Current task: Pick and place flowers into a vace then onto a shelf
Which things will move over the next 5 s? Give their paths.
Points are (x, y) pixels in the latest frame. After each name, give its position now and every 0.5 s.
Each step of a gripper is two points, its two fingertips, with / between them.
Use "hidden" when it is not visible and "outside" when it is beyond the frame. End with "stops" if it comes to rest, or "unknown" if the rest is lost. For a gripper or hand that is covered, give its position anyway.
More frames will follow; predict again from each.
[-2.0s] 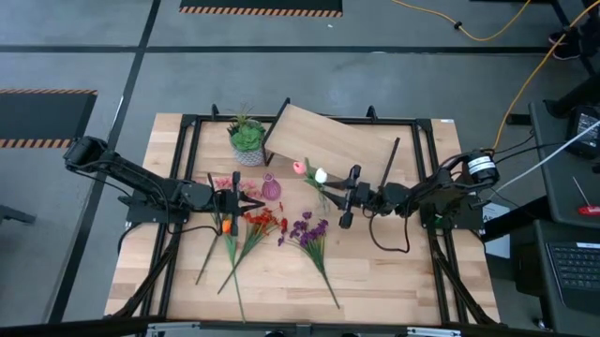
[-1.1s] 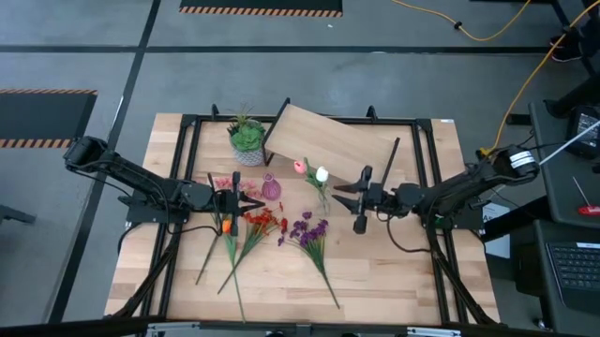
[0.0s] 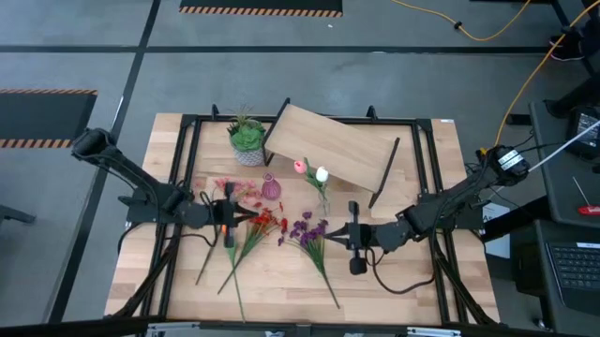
robot's left gripper: (259, 215)/(259, 215) (259, 235)/(259, 235) (240, 244)/(240, 244) (241, 243)/(242, 246) (239, 239)/(245, 250) (240, 238)/(246, 249) (241, 252)/(246, 263) (243, 246)/(249, 256) (241, 247)/(248, 257) (241, 254)/(245, 260) (241, 253)/(241, 254)
robot's right gripper: (324, 237)/(324, 237) (329, 231)/(329, 231) (338, 221)/(338, 221) stops

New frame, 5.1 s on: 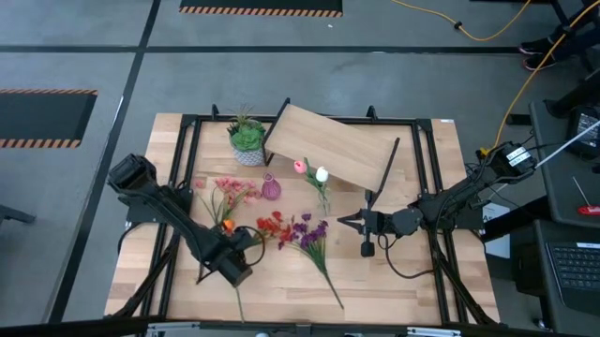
red flower bunch: (262, 237) (256, 222) (260, 217) (282, 224) (297, 227) (311, 228) (316, 225) (315, 227) stops
robot's left gripper: (240, 251)/(241, 252) (240, 234)/(240, 235) (243, 227)/(243, 228) (268, 233)/(268, 234) (293, 231)/(292, 232) (307, 223)/(307, 223) (312, 220)/(312, 221) stops
robot's right gripper: (338, 221)/(338, 220) (338, 221)/(338, 220) (338, 221)/(338, 220) (337, 227)/(337, 226) (338, 232)/(338, 231) (337, 228)/(337, 220) (324, 230)/(322, 213) (310, 228)/(310, 210) (310, 230)/(309, 214) (310, 231)/(308, 216) (304, 230)/(303, 216)

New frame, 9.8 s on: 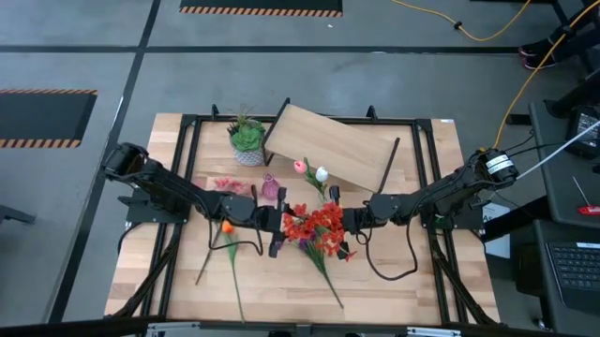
red flower bunch: (317, 227) (319, 225) (340, 219) (349, 198) (358, 190) (352, 189) (340, 192) (336, 195) stops
robot's left gripper: (310, 220)/(309, 231) (291, 212)/(291, 222) (279, 203)/(279, 203) (270, 200)/(270, 200) stops
robot's right gripper: (306, 225)/(306, 224) (308, 220)/(308, 219) (330, 217)/(330, 217) (337, 196)/(337, 196) (344, 191)/(344, 190) (337, 190)/(337, 190) (331, 195)/(331, 195) (327, 197)/(327, 196) (326, 197)/(327, 192) (328, 200)/(330, 189) (339, 199)/(341, 188)

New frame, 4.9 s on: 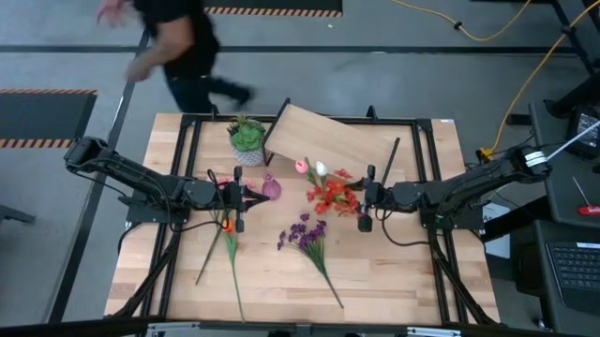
robot's left gripper: (270, 198)/(270, 198) (270, 198)/(270, 198) (268, 199)/(268, 199) (274, 209)/(274, 209) (269, 231)/(269, 231) (244, 267)/(244, 267) (237, 273)/(238, 273) (231, 266)/(238, 269) (227, 259)/(237, 262) stops
robot's right gripper: (337, 199)/(339, 188) (347, 199)/(349, 188) (351, 211)/(350, 207) (352, 217)/(352, 217) (354, 233)/(354, 233) (351, 248)/(351, 248) stops

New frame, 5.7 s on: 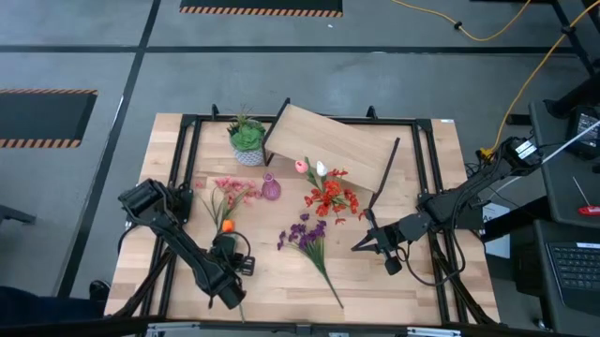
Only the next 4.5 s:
orange tulip: (232, 256) (233, 258) (236, 261) (238, 255) (247, 238) (276, 246) (305, 255) (315, 257) (321, 256) (321, 256)
robot's left gripper: (228, 255)/(237, 257) (230, 257)/(236, 258) (235, 261)/(236, 261) (240, 257)/(240, 257) (250, 236)/(250, 236) (270, 251)/(270, 251) (299, 261)/(299, 261) (309, 256)/(309, 256) (318, 254)/(318, 254) (320, 248)/(320, 248)
robot's right gripper: (352, 251)/(352, 251) (352, 251)/(352, 251) (353, 251)/(352, 251) (353, 251)/(352, 251) (352, 251)/(352, 250) (350, 250)/(350, 250) (347, 253)/(346, 253) (333, 255)/(332, 251) (324, 260)/(321, 247) (320, 252)/(318, 239)

